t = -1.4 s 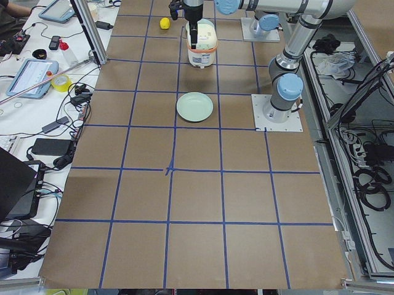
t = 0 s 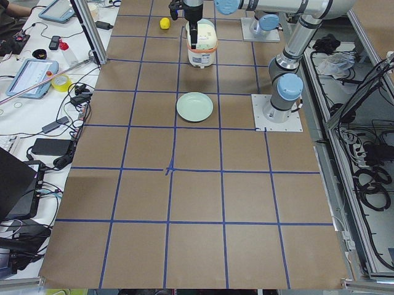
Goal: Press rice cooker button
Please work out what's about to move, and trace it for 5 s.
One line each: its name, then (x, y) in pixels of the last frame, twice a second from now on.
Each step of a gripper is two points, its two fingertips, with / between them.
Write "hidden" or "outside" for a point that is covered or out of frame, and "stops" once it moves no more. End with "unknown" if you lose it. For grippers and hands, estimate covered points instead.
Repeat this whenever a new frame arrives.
right gripper: outside outside outside (201, 12)/(201, 11) (201, 17)/(201, 16) (201, 23)/(201, 21) (201, 26)/(201, 24) (201, 20)/(201, 19) (201, 9)/(201, 7) outside outside

